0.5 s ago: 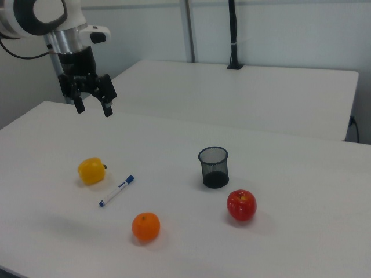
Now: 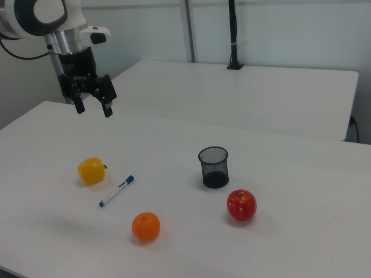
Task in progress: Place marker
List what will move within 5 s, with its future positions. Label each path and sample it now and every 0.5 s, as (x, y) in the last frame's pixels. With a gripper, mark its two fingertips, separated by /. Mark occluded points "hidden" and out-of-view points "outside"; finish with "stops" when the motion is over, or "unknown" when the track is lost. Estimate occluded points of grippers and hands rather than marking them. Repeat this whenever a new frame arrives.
blue and white marker: (117, 191) (117, 191) (117, 191) (117, 191) (117, 191) (117, 191) (117, 191) (115, 185) (113, 177) (112, 163) (113, 143)
gripper: (109, 116)/(84, 113) (115, 115)/(89, 111) (119, 121)/(96, 116) (132, 148)/(110, 142) (138, 176)/(119, 169) (137, 185)/(120, 178) (135, 189)/(123, 184) (129, 188)/(123, 186) (127, 184)/(124, 183) (118, 153)/(114, 152) (122, 137)/(118, 136)

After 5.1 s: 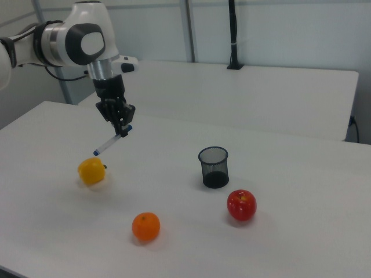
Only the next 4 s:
blue and white marker: (113, 140) (148, 136) (183, 133) (195, 134) (207, 135) (214, 141) (215, 153) (216, 162) (216, 162)
gripper: (125, 137)/(121, 136) (167, 137)/(162, 136) (195, 122)/(190, 121) (215, 111)/(211, 110) (221, 119)/(217, 118) (222, 131)/(218, 130) (226, 134)/(213, 130) (228, 133)/(207, 126) (206, 123)/(184, 117)

